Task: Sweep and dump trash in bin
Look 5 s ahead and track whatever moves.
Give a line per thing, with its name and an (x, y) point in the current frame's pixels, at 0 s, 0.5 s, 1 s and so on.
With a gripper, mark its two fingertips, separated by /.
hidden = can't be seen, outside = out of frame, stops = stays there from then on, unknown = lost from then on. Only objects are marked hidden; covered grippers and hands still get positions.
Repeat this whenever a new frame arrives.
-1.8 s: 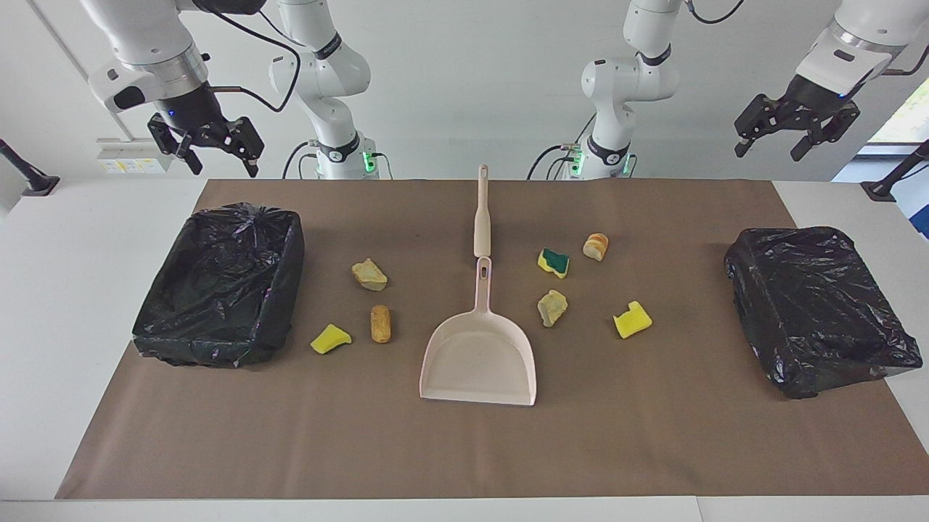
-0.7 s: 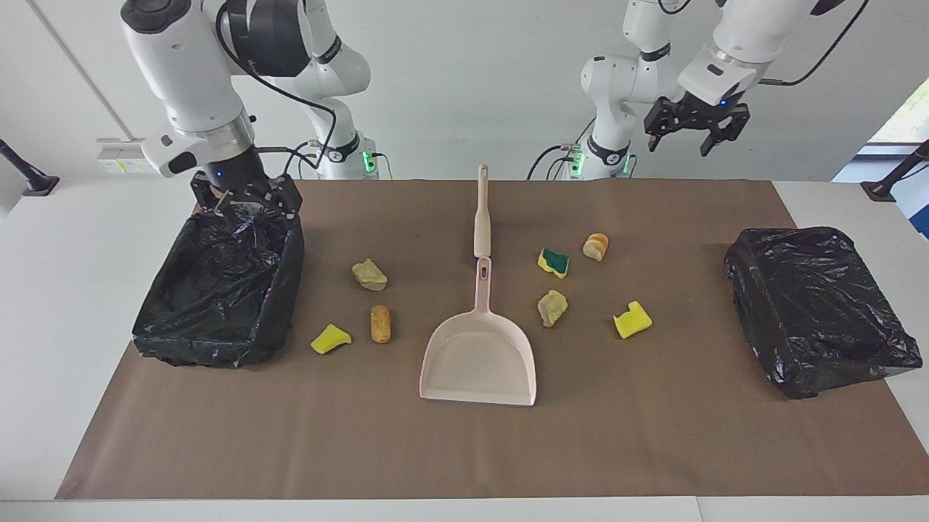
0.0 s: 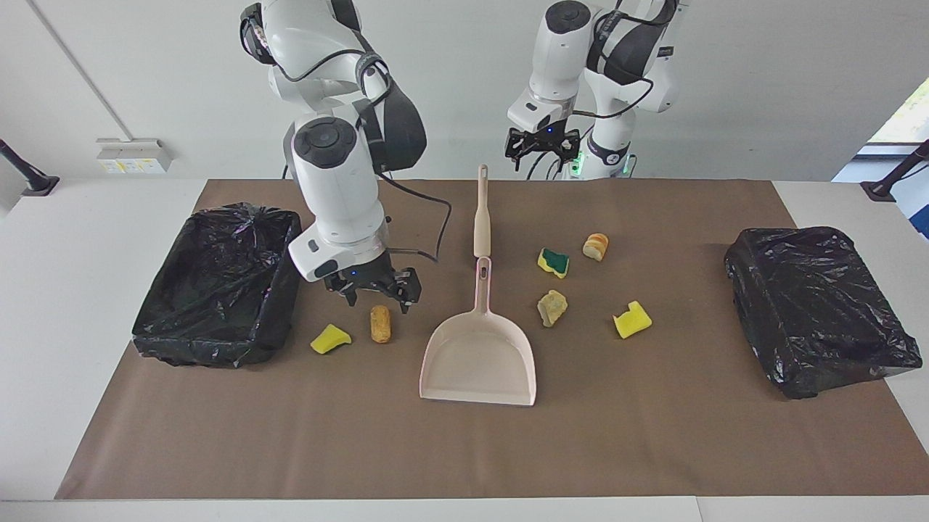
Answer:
pink dustpan: (479, 351) (479, 351) (479, 351) (479, 351) (479, 351) (484, 351) (484, 343) (452, 311) (455, 287) (466, 272) (464, 271)
beige hand brush: (482, 218) (482, 218) hidden hidden (520, 221) (590, 248) (657, 304) (677, 333) (632, 311) (585, 285) (603, 248)
green and yellow sponge: (553, 262) (553, 262) (553, 262) (553, 262) (553, 262) (553, 262) (553, 262) (553, 262) (551, 257) (547, 250) (541, 237)
yellow sponge chunk: (631, 320) (631, 320) (631, 320) (631, 320) (631, 320) (631, 320) (631, 320) (631, 320) (603, 300) (569, 275) (562, 262)
pale bread chunk: (552, 307) (552, 307) (552, 307) (552, 307) (552, 307) (552, 307) (552, 307) (552, 307) (546, 300) (539, 292) (535, 279)
robot's left gripper: (519, 168)/(558, 168) (474, 185)/(509, 185) (467, 188)/(499, 190) (480, 193)/(491, 194) (505, 185)/(515, 184) (571, 211)/(581, 208) (648, 269)/(660, 269) (687, 292)/(699, 295) (639, 286)/(650, 290) (610, 250)/(618, 256) (614, 204)/(623, 208)
robot's right gripper: (357, 301)/(404, 308) (428, 288)/(474, 293) (457, 287)/(499, 291) (459, 284)/(499, 285) (467, 287)/(494, 288) (476, 288)/(489, 288) (469, 287)/(483, 282) (385, 263)/(396, 253) (390, 258)/(394, 246) (407, 257)/(410, 245) (407, 258)/(410, 247)

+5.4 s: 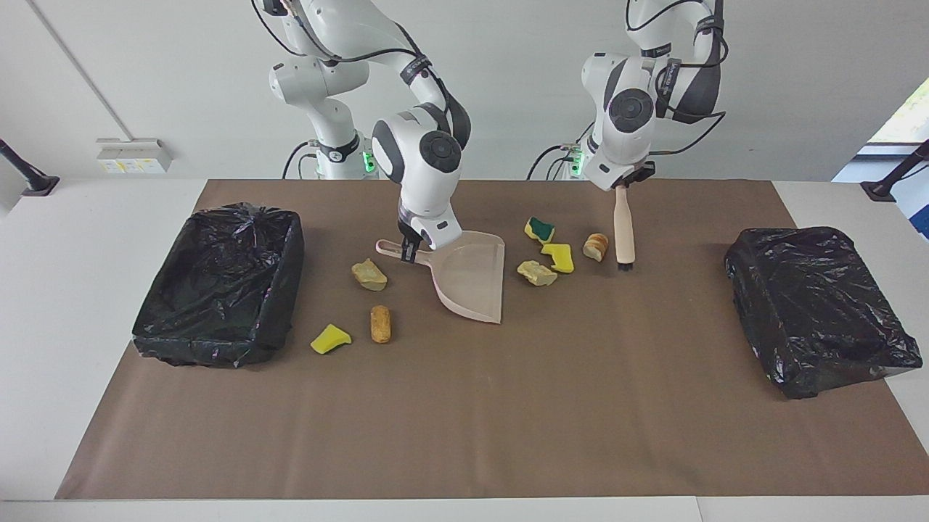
beige hand brush: (623, 223) (610, 207) (556, 218) (512, 231) (478, 233) (488, 238) (494, 241) (491, 255) (478, 269) (464, 279) (459, 264)
green and yellow sponge: (539, 231) (539, 231) (533, 233) (496, 241) (464, 244) (464, 247) (463, 251) (463, 252) (465, 255) stops
yellow sponge chunk: (559, 257) (559, 257) (549, 262) (500, 265) (454, 259) (458, 258) (462, 258) (461, 257) (466, 260) stops
croissant piece: (595, 246) (595, 247) (571, 263) (524, 282) (482, 289) stops
pale bread chunk: (536, 273) (536, 273) (532, 274) (495, 280) (457, 281) stops
robot's left gripper: (617, 184)/(628, 183) (586, 174)/(594, 169) (532, 194)/(540, 190) (492, 208)/(501, 206) (466, 196)/(476, 197) (490, 204)/(500, 203) (484, 199)/(494, 199) (468, 212)/(477, 212) (459, 233)/(468, 233) (439, 235)/(449, 235) (440, 221)/(450, 221)

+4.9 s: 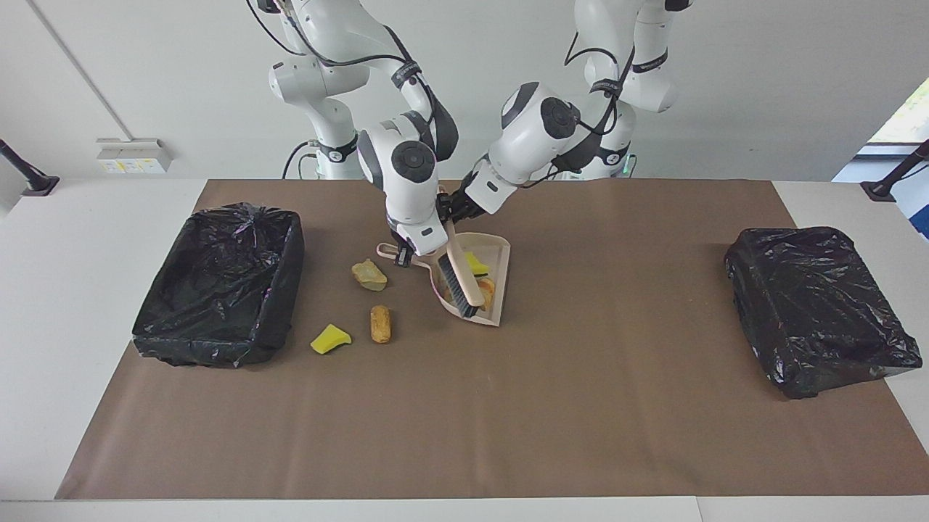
pink dustpan: (463, 274) (463, 274) (463, 274) (460, 277) (456, 280) (450, 284) (445, 288) (407, 290) (284, 291) (183, 271) (149, 256)
beige hand brush: (457, 268) (473, 231) (478, 201) (482, 177) (488, 171) (488, 181) (489, 187) (493, 191) stops
green and yellow sponge: (466, 260) (459, 261) (466, 254) (472, 262) (471, 272) (465, 276) (461, 279) (427, 280) (310, 280) (212, 263) (208, 269)
yellow sponge chunk: (472, 264) (467, 262) (464, 249) (459, 249) (452, 254) (446, 257) (442, 260) (406, 259) (292, 257) (198, 241) (202, 240)
croissant piece: (482, 293) (481, 294) (482, 294) (478, 297) (472, 301) (465, 306) (460, 309) (421, 312) (296, 313) (199, 292) (194, 295)
pale bread chunk: (456, 286) (456, 287) (457, 287) (454, 289) (448, 293) (441, 296) (436, 299) (396, 301) (269, 302) (168, 282) (168, 277)
robot's left gripper: (439, 225)/(448, 225) (455, 195)/(464, 194) (462, 165)/(471, 163) (467, 139)/(476, 136) (477, 133)/(486, 132) (478, 152)/(487, 151) (480, 159)/(489, 158) (486, 165)/(494, 165) (480, 171)/(502, 170) (483, 191)/(517, 191) (539, 202)/(579, 203)
robot's right gripper: (406, 263)/(409, 252) (406, 263)/(409, 252) (406, 264)/(410, 253) (404, 265)/(407, 254) (396, 268)/(400, 257) (392, 269)/(397, 258) (384, 272)/(389, 261) (356, 268)/(363, 257) (214, 265)/(226, 253) (92, 239)/(104, 227) (54, 230)/(61, 215)

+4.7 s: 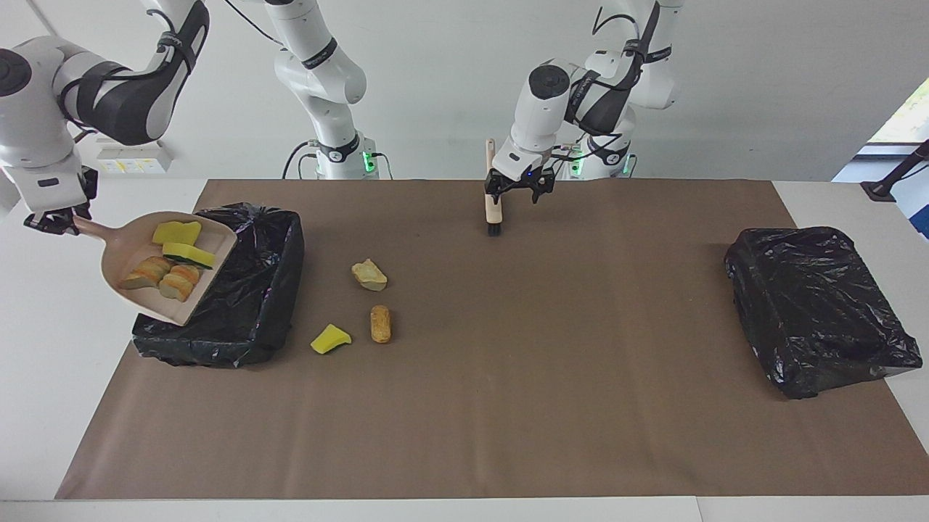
pink dustpan: (160, 261) (144, 253) (129, 238) (156, 238) (268, 278) (384, 325) (478, 357) (497, 356) (514, 355) stops
green and yellow sponge: (189, 255) (217, 276) (224, 282) stops
yellow sponge chunk: (176, 233) (213, 243) stops
croissant piece: (179, 283) (200, 300) (203, 307) stops
pale bread chunk: (145, 273) (178, 278) (196, 280) hidden hidden (203, 280) stops
robot's left gripper: (496, 201)/(532, 199) (560, 197)/(603, 198) (614, 180)/(661, 184) (647, 173)/(697, 178) (692, 164)/(746, 169) (708, 172)/(763, 176) (715, 169)/(770, 173) (721, 169)/(776, 173) (721, 169)/(776, 173) (721, 169)/(776, 172) (664, 193)/(718, 200)
robot's right gripper: (73, 231)/(84, 219) (53, 231)/(59, 216) (40, 228)/(44, 213) (52, 182)/(64, 169) (214, 210)/(231, 204) (374, 252)/(390, 251) (474, 288)/(488, 288) (500, 290)/(514, 289) (495, 291)/(525, 290) (475, 239)/(518, 238) (463, 159)/(502, 156)

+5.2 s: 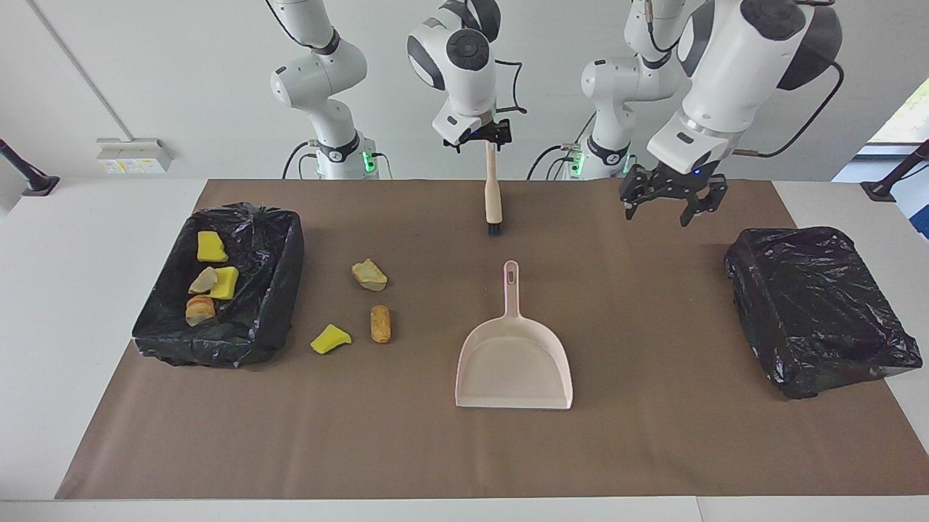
pink dustpan: (514, 355) (514, 355) (514, 355) (514, 355) (514, 355) (525, 326) (521, 305) (499, 294) (488, 288) stops
beige hand brush: (493, 194) (493, 194) (493, 194) (493, 194) (478, 197) (427, 216) (379, 253) (348, 293) (361, 303) (416, 285) (443, 272)
small golden bread roll: (380, 323) (380, 323) (380, 323) (380, 323) (380, 323) (380, 323) (380, 323) (380, 323) (403, 315) (447, 298) (467, 290)
yellow sponge wedge: (331, 339) (331, 339) (331, 339) (331, 339) (331, 339) (331, 339) (331, 339) (331, 339) (361, 330) (418, 312) (442, 298)
robot's left gripper: (634, 214)/(685, 220) (553, 258)/(598, 259) (500, 296)/(540, 296) (495, 312)/(531, 310) (506, 311)/(520, 311) (538, 283)/(552, 287) (555, 263)/(563, 272) (530, 261)/(535, 271) stops
robot's right gripper: (460, 150)/(497, 148) (477, 152)/(510, 151) (479, 159)/(510, 159) (493, 163)/(502, 163) (481, 166)/(491, 167) (431, 168)/(441, 169) (356, 216)/(367, 217) (301, 267)/(313, 266) (342, 263)/(353, 261) (413, 241)/(423, 238) (425, 229)/(434, 224)

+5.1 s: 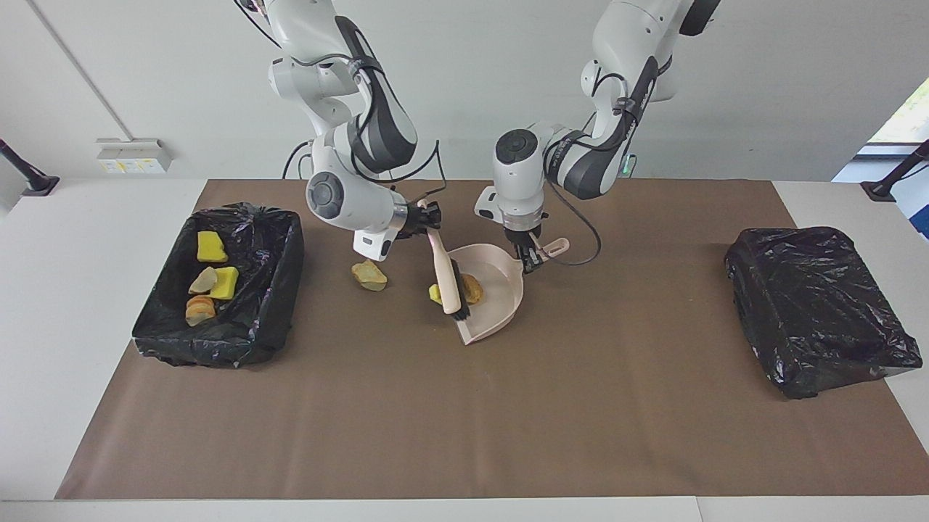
pink dustpan: (485, 287) (485, 287) (485, 287) (485, 287) (488, 288) (488, 289) (488, 289) (488, 288) (489, 287) (506, 283) (555, 271)
beige hand brush: (447, 268) (402, 261) (340, 263) (361, 258) (427, 240) (409, 251) (413, 270) (434, 259) (441, 240) (383, 265) (365, 280)
pale bread chunk: (370, 274) (370, 274) (370, 274) (372, 274) hidden (435, 268) (438, 267) (450, 261) (467, 253) (486, 245) (532, 229)
small golden bread roll: (470, 289) (480, 282) (475, 284) (475, 284) (477, 286) (478, 286) (478, 286) (478, 285) (479, 284) (495, 278) (542, 266)
yellow sponge wedge: (444, 294) (443, 312) (441, 312) (441, 312) (441, 312) (441, 312) (448, 312) (460, 311) (464, 309) (478, 303) (523, 290)
robot's left gripper: (523, 261)/(529, 271) (523, 261)/(529, 271) (524, 261)/(529, 271) (525, 262)/(530, 272) (525, 262)/(531, 272) (526, 263)/(532, 273) (526, 263)/(532, 273) (528, 263)/(533, 273) (528, 263)/(533, 272) (546, 269)/(551, 280) (602, 255)/(606, 267)
robot's right gripper: (412, 224)/(421, 219) (344, 217)/(355, 215) (330, 221)/(341, 220) (379, 211)/(388, 209) (420, 199)/(428, 195) (385, 213)/(395, 209) (386, 241)/(396, 237) (426, 219)/(434, 215) (398, 203)/(407, 198) (345, 237)/(356, 233) (361, 233)/(372, 232)

